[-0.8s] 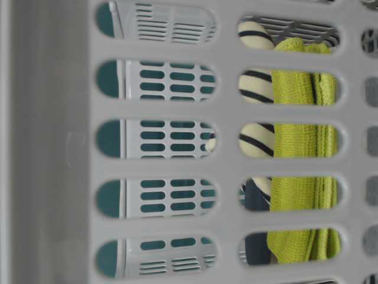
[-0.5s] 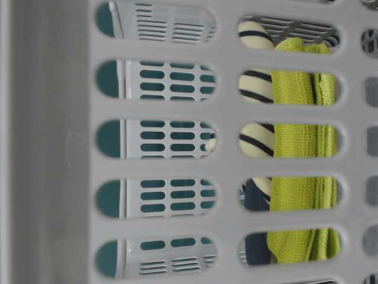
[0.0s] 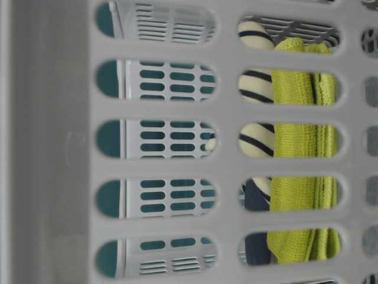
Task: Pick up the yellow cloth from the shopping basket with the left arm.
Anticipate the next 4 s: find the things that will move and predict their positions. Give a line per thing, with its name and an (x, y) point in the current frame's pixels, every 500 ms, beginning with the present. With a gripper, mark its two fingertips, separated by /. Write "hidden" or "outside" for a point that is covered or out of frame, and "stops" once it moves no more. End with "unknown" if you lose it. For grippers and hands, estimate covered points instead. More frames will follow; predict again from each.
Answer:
yellow cloth: (304, 151) (304, 151) (304, 151) (305, 153) (305, 155) (215, 158) (125, 160) (109, 163) (98, 161)
robot gripper: outside (113, 209)/(111, 202) (228, 176)/(218, 172) (276, 176)/(267, 164) (322, 175)/(315, 157) (226, 175)/(220, 161) (129, 174)/(126, 164) (112, 174)/(109, 164) (99, 173)/(96, 164)

